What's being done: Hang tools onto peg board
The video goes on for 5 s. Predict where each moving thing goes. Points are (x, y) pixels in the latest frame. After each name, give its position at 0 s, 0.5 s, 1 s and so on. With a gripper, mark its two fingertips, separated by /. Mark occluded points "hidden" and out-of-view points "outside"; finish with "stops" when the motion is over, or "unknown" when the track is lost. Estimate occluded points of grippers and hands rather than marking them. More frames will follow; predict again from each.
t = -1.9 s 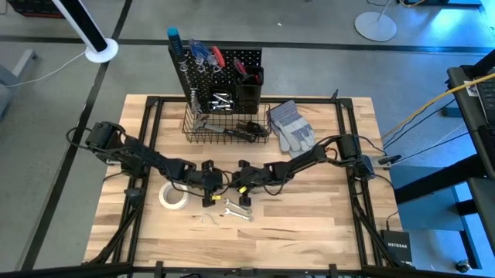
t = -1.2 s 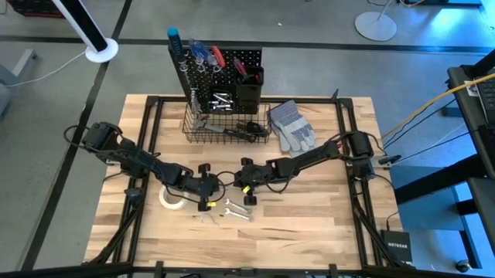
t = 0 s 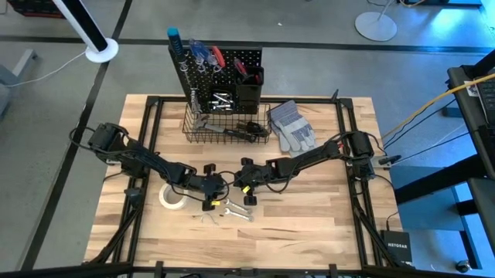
robot's left gripper: (222, 186)/(222, 192) (221, 187)/(221, 187) (223, 186)/(223, 186) (220, 180)/(220, 180) (220, 179)/(220, 179) (220, 179)/(220, 179) (221, 180)/(221, 180) (215, 178)/(215, 182) (214, 178)/(214, 179) (191, 158)/(191, 159) (180, 127)/(180, 127)
robot's right gripper: (235, 185)/(235, 185) (235, 185)/(235, 185) (232, 188)/(232, 188) (231, 188)/(231, 188) (228, 177)/(229, 174) (226, 181)/(226, 175) (225, 179)/(225, 178) (226, 179)/(226, 179) (227, 181)/(227, 178) (243, 187)/(243, 182) (246, 203)/(245, 199)

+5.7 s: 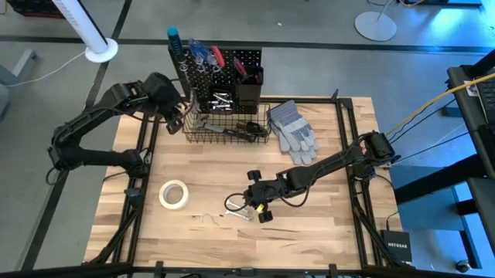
robot's left gripper: (180, 114)/(180, 114) (189, 110)/(190, 111) (194, 113)/(194, 114) (184, 116)/(187, 121) (185, 148)/(185, 154) (215, 192)/(214, 199) (223, 204)/(223, 211) (222, 205)/(222, 212) (229, 206)/(229, 212) (236, 191)/(236, 199) (239, 192)/(238, 201)
robot's right gripper: (245, 203)/(244, 199) (245, 202)/(244, 198) (245, 202)/(244, 198) (245, 202)/(244, 198) (245, 203)/(244, 198) (253, 216)/(252, 212) (250, 217)/(250, 212) (250, 213)/(250, 211) (254, 211)/(254, 211) stops

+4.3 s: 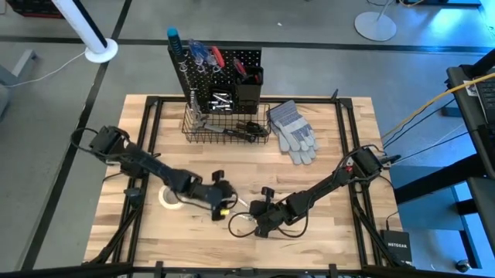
silver combination wrench: (241, 201) (241, 201) (241, 201) (241, 202) (241, 202) (229, 189) (202, 148) (197, 145) (193, 142) (193, 140) (196, 140)
robot's left gripper: (235, 195)/(235, 201) (239, 191)/(238, 200) (239, 195)/(237, 202) (238, 200)/(237, 204) (239, 199)/(238, 203) (226, 184)/(226, 189) (196, 146)/(199, 150) (183, 127)/(187, 130) (183, 133)/(187, 136) (185, 148)/(188, 151) (189, 143)/(193, 146)
robot's right gripper: (254, 212)/(254, 211) (254, 212)/(254, 212) (254, 213)/(254, 212) (254, 212)/(255, 212) (257, 213)/(257, 213) (265, 206)/(265, 206) (265, 196)/(266, 195) (263, 180)/(263, 180) (256, 179)/(256, 179) (219, 166)/(220, 166) (205, 156)/(208, 149)

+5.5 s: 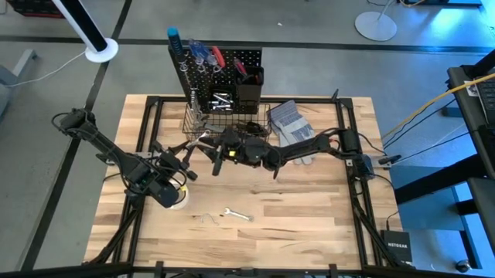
silver combination wrench: (200, 139) (210, 152) (220, 165) (230, 178) hidden hidden hidden hidden hidden hidden hidden
robot's left gripper: (191, 142)/(195, 145) (192, 142)/(195, 145) (197, 146)/(198, 147) (214, 161)/(216, 167) (206, 182)/(207, 189) (205, 184)/(206, 190) (205, 184)/(206, 190) (205, 184)/(206, 190) (205, 184)/(206, 190) (211, 175)/(212, 182) (215, 180)/(215, 186)
robot's right gripper: (197, 143)/(199, 137) (198, 142)/(199, 138) (206, 162)/(206, 157) (240, 182)/(240, 177) (225, 190)/(226, 181) (222, 179)/(226, 171) (227, 174)/(230, 169) (228, 175)/(231, 171) (229, 178)/(230, 176) (228, 186)/(229, 185) (226, 191)/(226, 189)

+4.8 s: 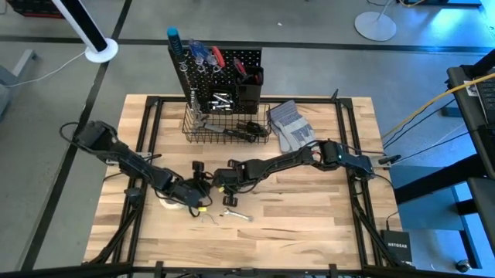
robot's left gripper: (214, 178)/(214, 184) (216, 182)/(215, 188) (216, 188)/(214, 194) (217, 186)/(216, 191) (216, 189)/(216, 190) (213, 187)/(213, 188) (209, 185)/(209, 185) (210, 185)/(210, 186) (210, 185)/(210, 186) (210, 184)/(210, 187) (189, 174)/(189, 180)
robot's right gripper: (226, 190)/(227, 189) (227, 191)/(227, 190) (226, 192)/(226, 190) (220, 195)/(220, 193) (220, 195)/(220, 194) (230, 193)/(230, 192) (230, 186)/(230, 184) (229, 191)/(229, 187) (232, 190)/(232, 184) (230, 186)/(230, 186) (226, 171)/(226, 170)

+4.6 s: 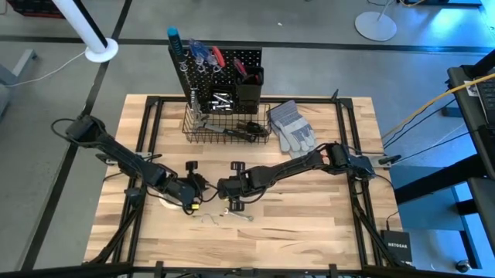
silver combination wrench: hidden hidden (206, 129) (205, 126) (204, 125) (203, 125) (203, 124) (203, 122) stops
robot's left gripper: (209, 183)/(209, 187) (186, 172)/(187, 178) (183, 170)/(184, 175) (184, 170)/(185, 176) (184, 169)/(185, 175) (184, 169)/(185, 175) (184, 169)/(185, 175) (184, 169)/(185, 175) (184, 169)/(185, 175) (184, 169)/(185, 175) (194, 181)/(194, 187)
robot's right gripper: (230, 186)/(230, 185) (222, 162)/(223, 161) (209, 134)/(210, 133) (211, 131)/(211, 130) (207, 132)/(208, 131) (206, 131)/(207, 130) (207, 130)/(208, 129) (210, 128)/(211, 127) (210, 131)/(215, 126) (229, 164)/(230, 156) (247, 214)/(247, 206)

